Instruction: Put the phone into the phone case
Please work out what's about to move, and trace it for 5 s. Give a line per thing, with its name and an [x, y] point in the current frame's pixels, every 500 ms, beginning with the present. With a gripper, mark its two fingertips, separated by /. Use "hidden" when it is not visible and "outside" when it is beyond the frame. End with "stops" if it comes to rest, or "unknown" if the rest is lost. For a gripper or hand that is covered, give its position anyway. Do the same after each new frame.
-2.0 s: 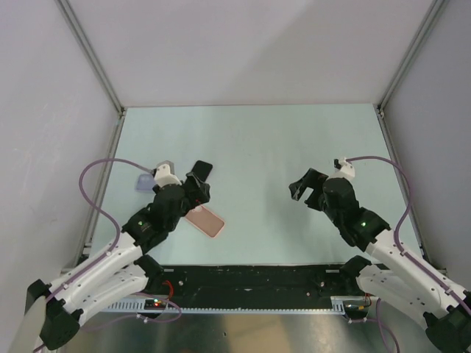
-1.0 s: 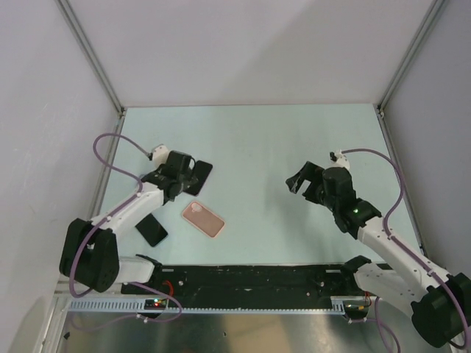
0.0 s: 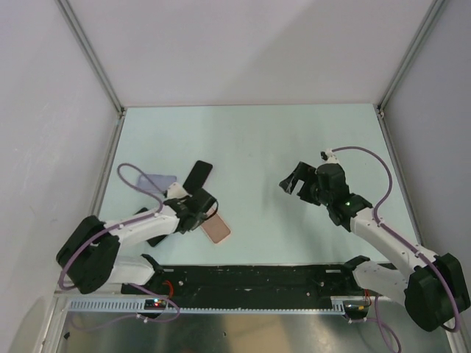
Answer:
pink phone case: [213, 225] [254, 197] stops
black phone: [197, 177] [197, 177] [197, 177] [197, 179] [197, 179] [197, 179] [203, 184] [210, 197] [219, 212] stops
robot's left gripper: [195, 219]/[195, 219] [239, 187]/[239, 187] [221, 181]/[243, 179] [184, 165]/[207, 166] [190, 168]/[211, 171] [191, 171]/[212, 173] [201, 177]/[218, 178] [202, 196]/[220, 192] [209, 210]/[227, 200] [185, 198]/[203, 184] [177, 195]/[196, 180]
robot's right gripper: [281, 183]/[300, 191] [285, 181]/[304, 189] [286, 181]/[305, 189] [284, 182]/[303, 189] [281, 184]/[300, 190] [280, 182]/[299, 188] [279, 185]/[298, 191] [265, 200]/[285, 203] [247, 207]/[268, 205] [218, 211]/[241, 206] [210, 214]/[234, 209]

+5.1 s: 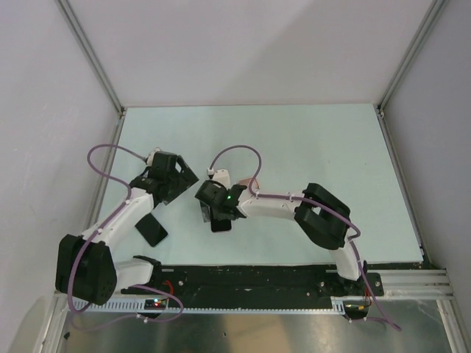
pink phone case: [252, 196] [252, 196] [252, 196] [252, 196] [252, 196] [252, 196] [250, 198] [247, 201] [236, 212] [232, 217] [232, 218]
black phone: [220, 213] [220, 213] [221, 213] [229, 211] [248, 206] [266, 200] [269, 199] [266, 199] [255, 207] [242, 216] [232, 217]
robot's left gripper: [177, 194]/[196, 180] [177, 192]/[195, 177] [177, 192]/[195, 177] [177, 193]/[195, 179] [182, 196]/[201, 183] [224, 186]/[239, 178] [236, 188]/[241, 186] [234, 195]/[234, 195] [220, 207]/[220, 207] [209, 208]/[217, 204] [198, 199]/[206, 194]
robot's right gripper: [210, 215]/[234, 210] [210, 218]/[232, 212] [215, 218]/[231, 213] [218, 214]/[235, 208] [235, 205]/[252, 200] [260, 203]/[278, 200] [262, 202]/[280, 199] [258, 202]/[276, 199] [248, 209]/[266, 204] [237, 223]/[253, 215] [225, 223]/[241, 215]

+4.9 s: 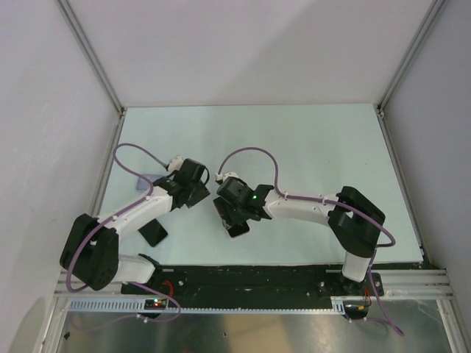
pink phone case: [232, 218] [232, 218] [232, 218] [233, 216] [234, 214] [234, 213] [234, 212] stops
black phone: [233, 217] [232, 218] [232, 218] [233, 215] [234, 213] [234, 213] [234, 212] stops
robot's left gripper: [198, 199]/[206, 193] [201, 198]/[209, 192] [203, 200]/[211, 195] [203, 204]/[210, 200] [208, 210]/[211, 208] [216, 210]/[216, 210] [220, 209]/[220, 209] [221, 209]/[221, 209] [223, 209]/[223, 209] [223, 209]/[223, 209] [211, 199]/[211, 199]
robot's right gripper: [226, 223]/[242, 215] [226, 224]/[241, 216] [226, 223]/[241, 215] [227, 220]/[243, 212] [223, 216]/[244, 207] [231, 193]/[245, 190] [235, 196]/[243, 195] [236, 198]/[242, 197] [237, 196]/[240, 196] [234, 193]/[237, 192] [225, 192]/[230, 190]

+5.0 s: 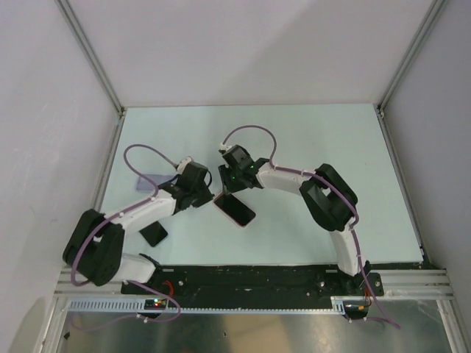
robot's left gripper: [210, 197]/[211, 197] [217, 189]/[222, 188] [218, 192]/[227, 191] [219, 193]/[231, 192] [213, 201]/[225, 197] [210, 215]/[224, 210] [213, 213]/[222, 210] [219, 215]/[222, 214] [224, 211]/[226, 211] [226, 210]/[228, 209] [223, 211]/[225, 210]
robot's right gripper: [224, 192]/[231, 190] [240, 191]/[254, 190] [247, 216]/[265, 218] [235, 215]/[251, 220] [237, 210]/[251, 217] [241, 201]/[256, 207] [247, 208]/[257, 212] [248, 211]/[254, 213] [245, 213]/[250, 215] [240, 211]/[244, 214] [238, 208]/[238, 208]

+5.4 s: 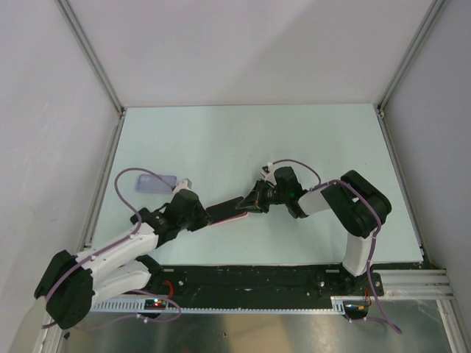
robot's left gripper: [209, 220]/[211, 219] [206, 223]/[207, 222] [211, 218]/[211, 218] [212, 219]/[212, 219] [213, 217]/[213, 217] [213, 217]/[213, 217] [201, 212]/[201, 212] [201, 218]/[201, 218] [206, 212]/[206, 212] stops
robot's right gripper: [237, 208]/[237, 208] [238, 208]/[238, 209] [239, 209]/[239, 209] [239, 209]/[239, 209] [243, 209]/[248, 210] [254, 202]/[262, 203] [251, 207]/[256, 207] [250, 208]/[254, 208] [247, 207]/[251, 207] stops

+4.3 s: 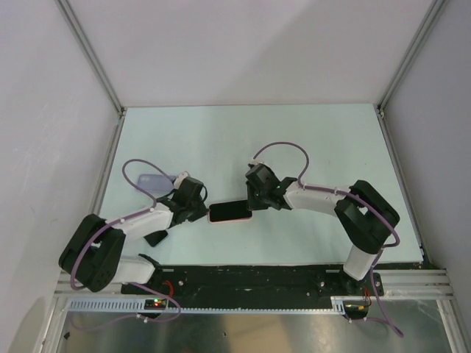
robot's left gripper: [207, 212]/[207, 212] [207, 211]/[207, 211] [207, 211]/[207, 211] [208, 208]/[208, 208] [211, 207]/[211, 207] [213, 207]/[213, 207] [213, 207]/[213, 207] [213, 207]/[213, 207] [213, 207]/[213, 207] [208, 209]/[208, 209] [218, 229]/[218, 229]
robot's right gripper: [248, 207]/[251, 207] [247, 208]/[250, 207] [247, 208]/[249, 208] [245, 209]/[251, 208] [247, 213]/[254, 213] [250, 214]/[255, 213] [255, 219]/[257, 218] [255, 220]/[255, 220] [255, 221]/[255, 221] [249, 201]/[250, 201] [248, 195]/[249, 195]

